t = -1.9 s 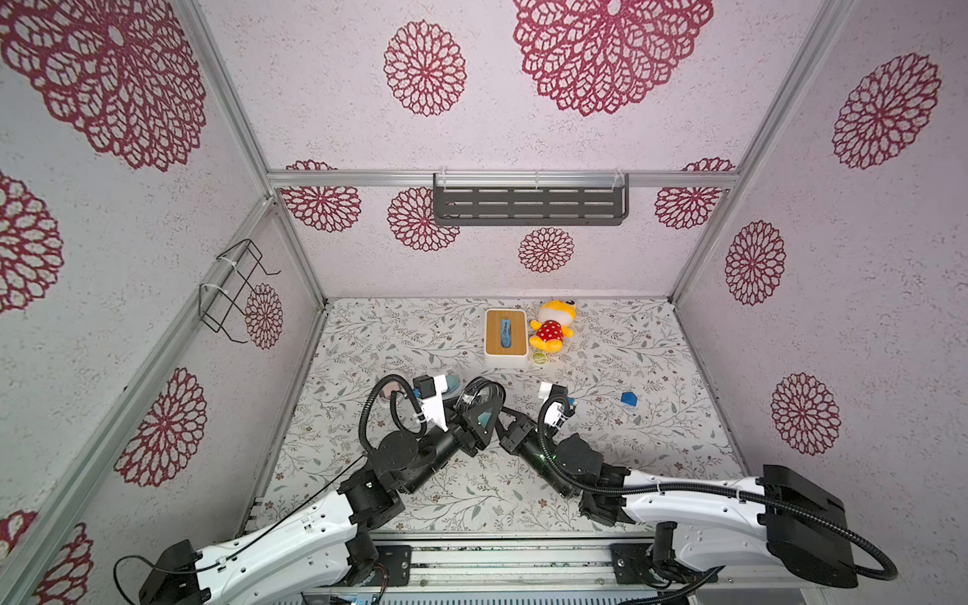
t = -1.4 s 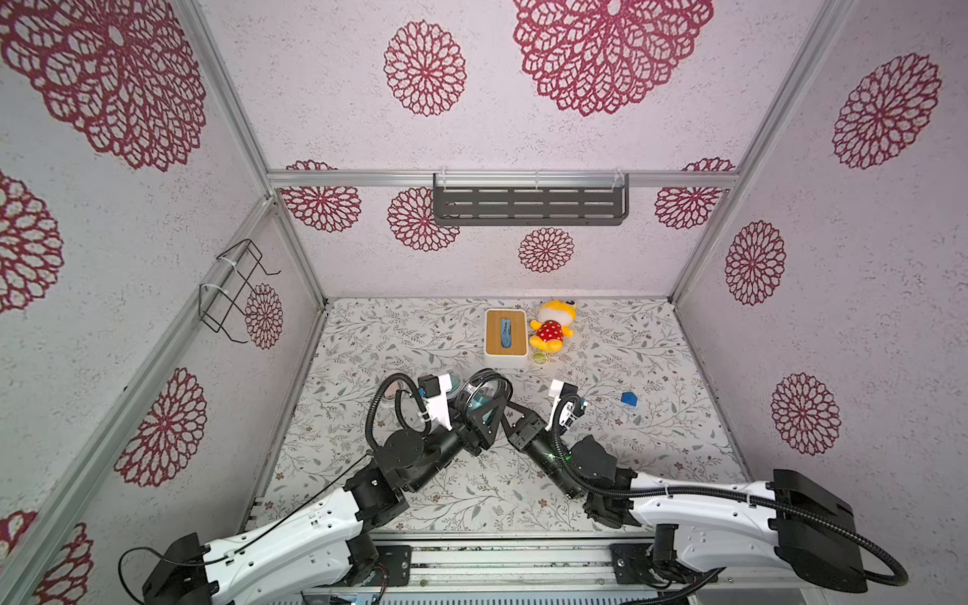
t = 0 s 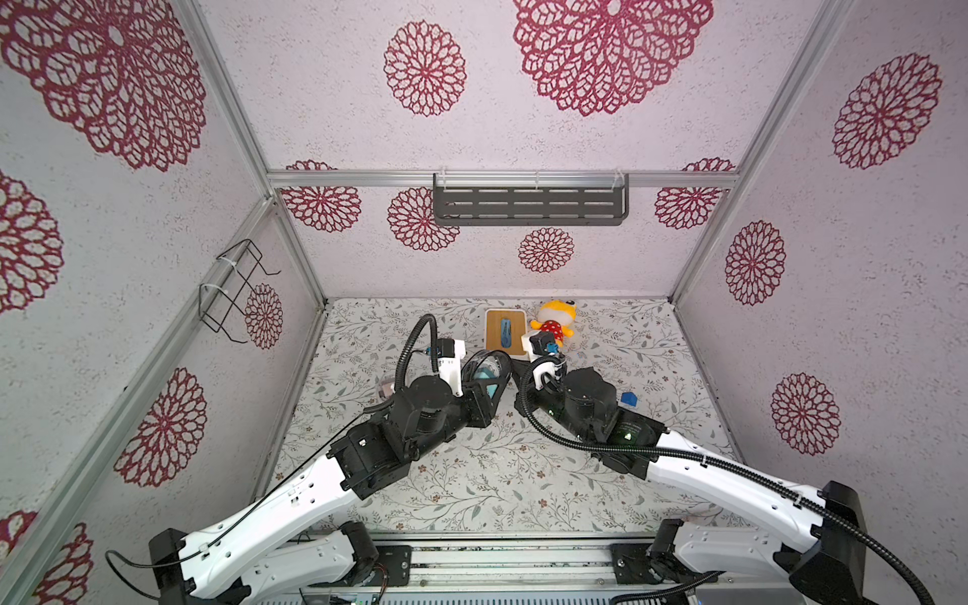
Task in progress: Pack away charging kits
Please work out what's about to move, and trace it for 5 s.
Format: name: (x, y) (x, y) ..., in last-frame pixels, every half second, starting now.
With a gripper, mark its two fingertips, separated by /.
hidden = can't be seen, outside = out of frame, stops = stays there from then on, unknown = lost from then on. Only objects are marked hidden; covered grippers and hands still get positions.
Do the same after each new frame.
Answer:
black-rimmed clear pouch with teal charger: (487, 372) (499, 369) (502, 374) (501, 380) (493, 379) (481, 378) (494, 378) (494, 357) (483, 350) (454, 367) (414, 376)
robot's left gripper: (494, 385)/(506, 385) (500, 381)/(513, 382) (501, 385)/(515, 387) (497, 393)/(512, 395) (484, 396)/(512, 401) (476, 393)/(506, 400) (460, 390)/(488, 395) (417, 396)/(437, 385) (429, 419)/(433, 391) (422, 406)/(418, 382) (414, 405)/(403, 384)
robot's right gripper: (507, 361)/(508, 360) (519, 356)/(520, 356) (515, 356)/(516, 355) (512, 372)/(513, 371) (514, 376)/(515, 376) (502, 386)/(502, 386) (489, 397)/(489, 397) (473, 374)/(474, 374) (500, 361)/(502, 361) (450, 377)/(452, 377) (428, 382)/(429, 381)

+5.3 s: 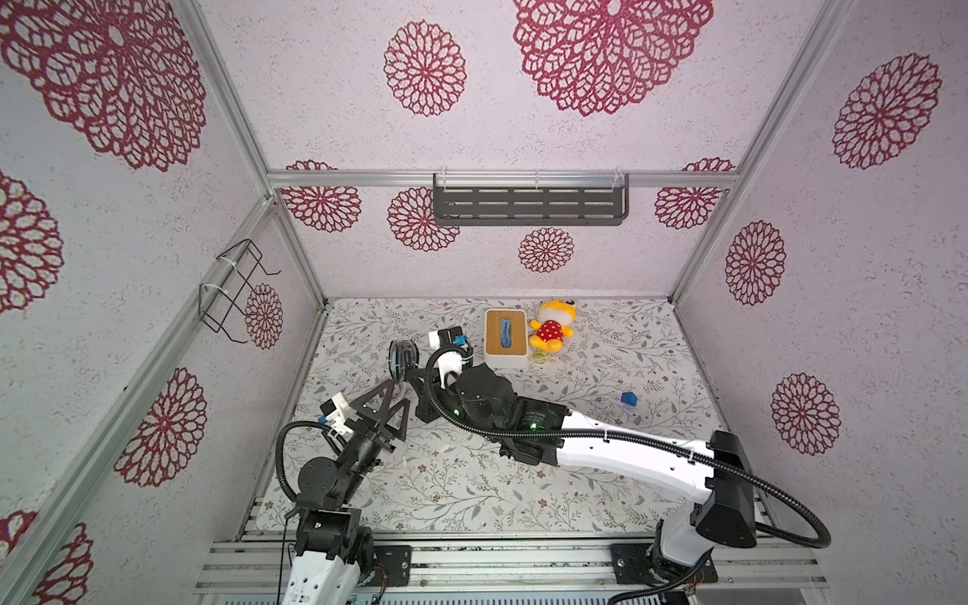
black-rimmed clear pouch with teal charger: (402, 360) (398, 374) (394, 389) (398, 392) (405, 393) (424, 392) (456, 395) (515, 404) (537, 401) hidden hidden
robot's left gripper: (407, 400)/(392, 381) (398, 390)/(378, 374) (402, 391)/(379, 375) (392, 387)/(385, 382) (389, 386)/(388, 385) (390, 389)/(389, 388) (390, 396)/(386, 377) (402, 406)/(412, 379) (392, 410)/(402, 384) stops
robot's right gripper: (407, 374)/(408, 373) (387, 405)/(389, 405) (390, 418)/(391, 417) (400, 427)/(401, 427) (407, 428)/(408, 428) (431, 422)/(432, 422) (475, 403)/(476, 403) (536, 415)/(538, 414) (556, 400)/(557, 400) (527, 394)/(543, 399) (536, 371)/(564, 379)

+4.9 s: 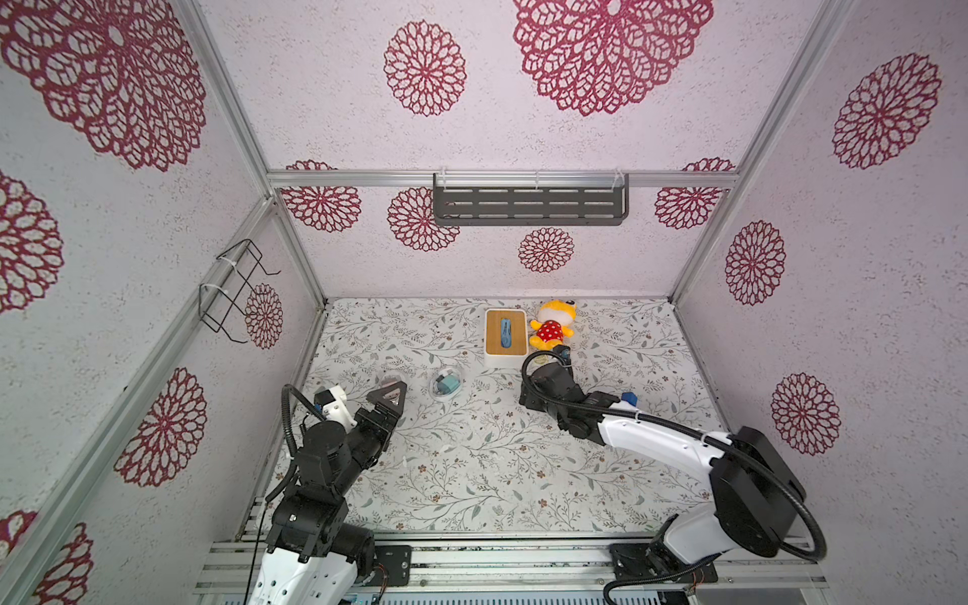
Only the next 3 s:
robot's left gripper: (394, 411)/(405, 384) (395, 412)/(406, 385) (396, 412)/(407, 384) (370, 392)/(396, 365) (309, 409)/(349, 386) (306, 402)/(345, 384) (320, 388)/(358, 374)
robot's right gripper: (524, 384)/(551, 390) (560, 371)/(591, 382) (532, 383)/(552, 384) (518, 397)/(554, 393) (598, 370)/(642, 376) (623, 384)/(662, 390) (633, 386)/(672, 394)

